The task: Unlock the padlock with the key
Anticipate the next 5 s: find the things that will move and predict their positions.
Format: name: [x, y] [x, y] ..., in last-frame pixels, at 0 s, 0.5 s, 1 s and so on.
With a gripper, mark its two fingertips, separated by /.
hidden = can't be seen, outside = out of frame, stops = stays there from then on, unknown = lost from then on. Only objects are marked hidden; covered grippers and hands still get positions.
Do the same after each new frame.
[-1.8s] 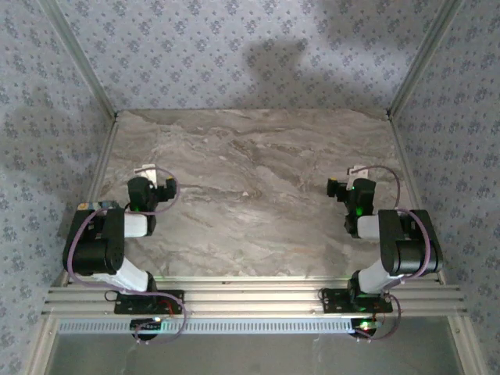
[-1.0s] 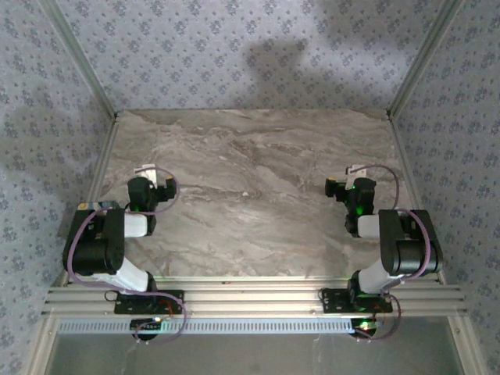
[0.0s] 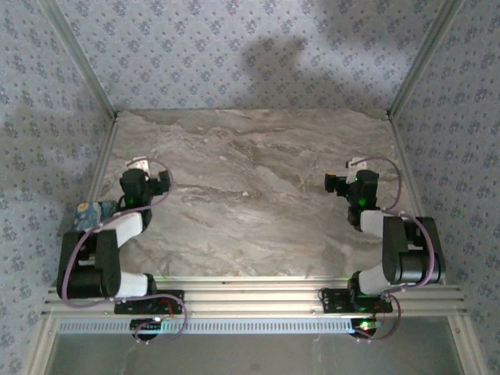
blue Starry Night tin box: [96, 220] [97, 231] [107, 223] [120, 212] [170, 195] [217, 182] [223, 180] [229, 177] [234, 176] [236, 174] [237, 172]
small blue padlock: hidden [123, 232] hidden hidden hidden hidden hidden hidden hidden hidden [247, 190]
robot's left gripper: [134, 177]/[161, 172] [98, 201]/[123, 182] [101, 235]/[115, 210] [117, 213]/[132, 194] [173, 176]/[192, 166] [229, 177]/[250, 181] [188, 188]/[206, 183] [208, 174]/[223, 168] [207, 163]/[224, 158] [210, 194]/[225, 187] [209, 184]/[222, 174]
robot's right gripper: [331, 174]/[358, 174] [324, 155]/[348, 160] [284, 166]/[307, 166] [287, 166]/[310, 167] [298, 165]/[322, 168] [306, 167]/[329, 173] [266, 171]/[278, 172] [247, 191]/[256, 190] [251, 189]/[261, 187] [261, 152]/[278, 153] [245, 162]/[259, 164]

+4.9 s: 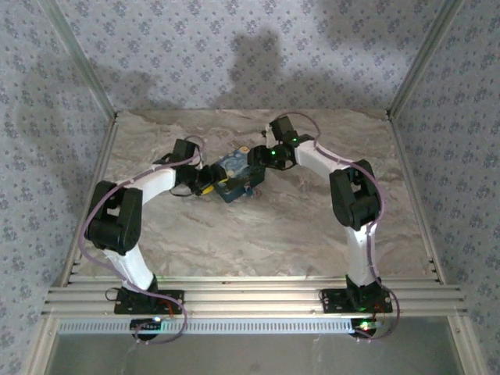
blue Starry Night tin box: [238, 173] [232, 169] [225, 164] [221, 161] stops
small blue padlock: [248, 191] [239, 186] [230, 182] [224, 180] hidden hidden hidden [224, 180] hidden hidden hidden
robot's left gripper: [212, 188]/[225, 179] [199, 166]/[212, 157] [186, 163]/[201, 155] [228, 160]/[246, 160] [292, 164]/[305, 168] [296, 172]/[307, 176] [299, 176]/[308, 180] [300, 186]/[300, 186] [280, 185]/[280, 185] [244, 173]/[244, 173] [237, 170]/[237, 170]
robot's right gripper: [249, 162]/[263, 164] [234, 157]/[247, 160] [255, 143]/[271, 148] [321, 182]/[336, 192] [336, 196]/[350, 208] [336, 195]/[349, 207] [336, 196]/[348, 208] [338, 196]/[350, 208] [326, 193]/[338, 204] [284, 170]/[295, 180] [252, 157]/[260, 165]

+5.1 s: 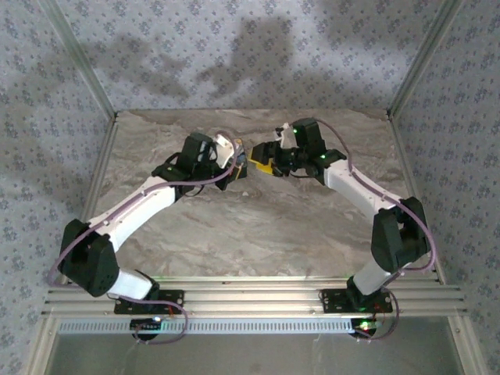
small silver keys on a ring: hidden [246, 171] [245, 170] [245, 168] [248, 160] [249, 161] [250, 162] [250, 166] stops
robot's left gripper: [238, 170]/[238, 170] [242, 173]/[242, 173] [243, 172]/[243, 172] [238, 165]/[246, 173] [231, 156]/[241, 164] [241, 158]/[244, 162] [248, 159]/[249, 161] [248, 165]/[248, 165] [244, 164]/[245, 164] stops
robot's right gripper: [249, 158]/[257, 165] [246, 162]/[253, 168] [244, 165]/[248, 168] [246, 162]/[246, 162] [249, 155]/[249, 155] [250, 153]/[250, 153] [248, 154]/[248, 154] [256, 149]/[263, 147] [244, 154]/[250, 155] [239, 158]/[242, 158] [241, 158]/[241, 158]

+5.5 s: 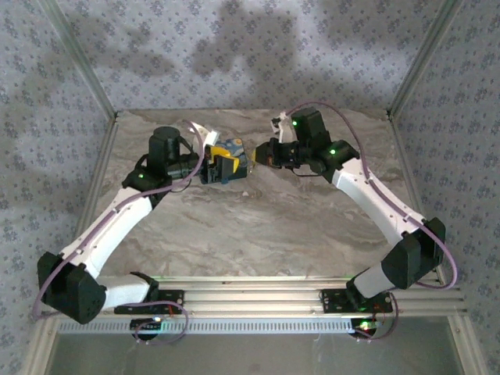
small silver keys on a ring: [252, 162] [261, 166] hidden hidden [262, 162] [257, 165] [256, 165] [256, 166] [254, 168] [261, 159] [260, 151]
robot's left gripper: [230, 155]/[238, 161] [254, 162]/[263, 177] [256, 159]/[265, 173] [264, 162]/[264, 162] [257, 157]/[257, 157] [256, 163]/[256, 163] [255, 163]/[255, 163] [255, 161]/[255, 161] [253, 162]/[253, 162] [239, 153]/[244, 158] [231, 159]/[236, 159]
robot's right gripper: [253, 157]/[253, 157] [263, 159]/[263, 159] [265, 160]/[265, 160] [266, 159]/[266, 159] [278, 142]/[290, 150] [272, 138]/[279, 138] [256, 154]/[259, 151] [256, 156]/[260, 153] [253, 156]/[253, 156] [262, 149]/[262, 149] [260, 144]/[260, 144]

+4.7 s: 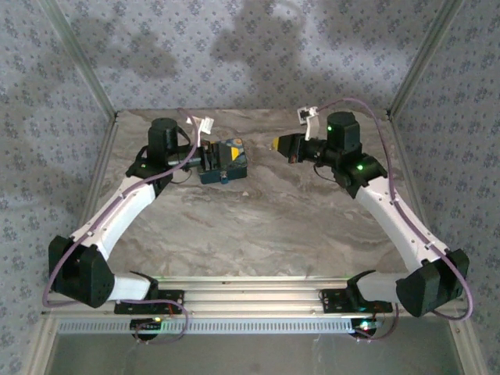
blue Starry Night tin box: [221, 161] [221, 161] [221, 161] [221, 161] [221, 161] [221, 161] [221, 161] [221, 161] [241, 169] [247, 174] [247, 174]
small blue padlock: [224, 180] [224, 180] [224, 180] [224, 180] [224, 180] [224, 180] [224, 180] [224, 180] [239, 188] [246, 194] hidden
small silver keys on a ring: [271, 148] [252, 154] [248, 152] [248, 153] [227, 155] [206, 156] [185, 158] [191, 169] [216, 170] [220, 180] [219, 188]
robot's left gripper: [231, 150]/[238, 152] [237, 154]/[240, 155] [244, 151]/[245, 152] [246, 153]/[246, 154] [246, 154]/[246, 154] [221, 152]/[221, 152] [183, 157]/[183, 157] [191, 171]/[191, 171] [213, 170]/[213, 170] [217, 179]/[217, 179] [211, 183]/[211, 183]
robot's right gripper: [274, 142]/[274, 142] [255, 146]/[255, 146] [249, 145]/[249, 145] [248, 145]/[248, 145] [247, 145]/[248, 145] [252, 135]/[264, 137] [243, 145]/[256, 149] [239, 150]/[249, 154] [253, 169]/[265, 172] [267, 170]/[282, 174] [249, 200]/[264, 200]

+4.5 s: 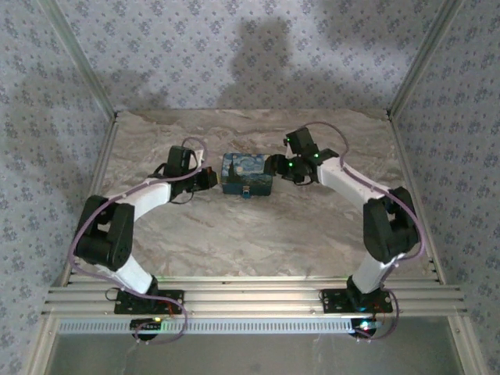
small silver keys on a ring: [220, 180] [219, 188] [219, 195] [219, 199] [218, 202] [217, 205] [218, 210] [222, 215] [227, 214] [236, 205] [241, 204]
robot's left gripper: [217, 179]/[217, 179] [211, 183]/[212, 183] [214, 196]/[214, 196] [215, 201]/[215, 201] [214, 202]/[214, 202] [213, 204]/[213, 204] [215, 206]/[215, 206] [219, 218]/[219, 218] [224, 216]/[224, 217] [234, 208]/[234, 208] [238, 209]/[238, 209]
robot's right gripper: [267, 170]/[282, 174] [249, 200]/[264, 200] [242, 194]/[256, 196] [241, 189]/[254, 190] [241, 188]/[252, 189] [244, 188]/[249, 189] [245, 189]/[250, 190] [246, 195]/[250, 196] [243, 194]/[248, 196] [247, 189]/[251, 192] [247, 189]/[251, 191]

